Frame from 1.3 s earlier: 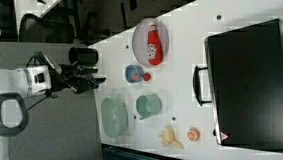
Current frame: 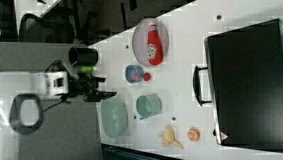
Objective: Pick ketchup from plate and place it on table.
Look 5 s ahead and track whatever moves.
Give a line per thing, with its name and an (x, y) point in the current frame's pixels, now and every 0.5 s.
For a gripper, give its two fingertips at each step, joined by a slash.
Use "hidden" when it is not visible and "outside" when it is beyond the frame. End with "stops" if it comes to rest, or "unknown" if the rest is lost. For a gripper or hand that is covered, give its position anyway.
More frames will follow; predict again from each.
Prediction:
red ketchup bottle: (154, 46) (154, 46) (154, 46) (154, 46) (154, 46) (152, 45) (151, 45) (149, 44) (142, 55) (134, 67) (149, 83)
robot gripper: (116, 94)/(106, 80) (132, 80)/(124, 73) (146, 67)/(139, 66) (152, 60)/(146, 57) (157, 50)/(150, 48) (157, 49)/(149, 47) (157, 48)/(148, 47) (158, 48)/(147, 46) (152, 60)/(141, 60) (146, 72)/(135, 74) (159, 88)/(148, 90)

